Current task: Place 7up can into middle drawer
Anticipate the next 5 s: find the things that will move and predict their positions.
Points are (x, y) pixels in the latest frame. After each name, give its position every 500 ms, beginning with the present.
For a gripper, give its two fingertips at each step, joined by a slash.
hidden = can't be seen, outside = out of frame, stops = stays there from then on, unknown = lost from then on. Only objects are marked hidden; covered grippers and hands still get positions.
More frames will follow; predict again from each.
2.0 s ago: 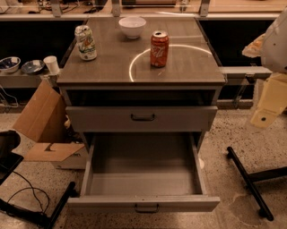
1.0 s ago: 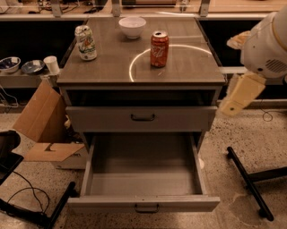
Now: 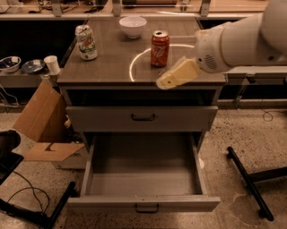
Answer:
robot gripper with yellow fingers: (157, 85)/(183, 36) (154, 77)/(183, 30) (151, 68)/(184, 23) (125, 50)/(157, 10) (97, 34)/(130, 5) (91, 38)/(122, 12) (85, 41)/(114, 19) (77, 41)/(105, 20) (66, 41)/(91, 21) (62, 43)/(85, 23) (64, 41)/(81, 25)

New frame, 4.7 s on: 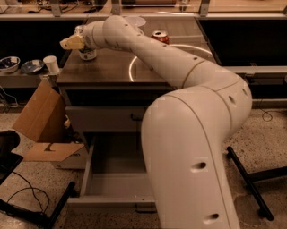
white and green 7up can: (86, 43) (84, 43) (85, 42) (89, 41) (98, 43) (105, 75) (124, 104) (139, 126) (139, 127) (135, 140) (132, 146)
robot gripper with yellow fingers: (61, 44)/(83, 23) (66, 39)/(80, 27) (70, 36)/(82, 26) (73, 36)/(89, 24) (81, 38)/(99, 23) (86, 70)/(105, 53) (107, 101)/(126, 85) (124, 122)/(141, 108) (126, 123)/(143, 111) (123, 135)/(139, 124) (121, 142)/(136, 131)

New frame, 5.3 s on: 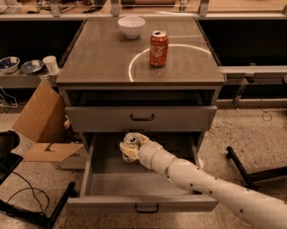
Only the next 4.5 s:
white and green 7up can: (131, 148) (129, 156) (125, 170) (125, 170) (125, 172) (116, 170) (117, 163) (121, 156) stops
robot gripper with yellow fingers: (120, 144)/(135, 133) (119, 153)/(133, 143) (116, 168)/(128, 156) (116, 168)/(128, 156) (115, 169)/(127, 155) (112, 178)/(136, 151) (113, 179)/(137, 150) (120, 183)/(143, 151) (130, 182)/(150, 143) (137, 181)/(155, 138)

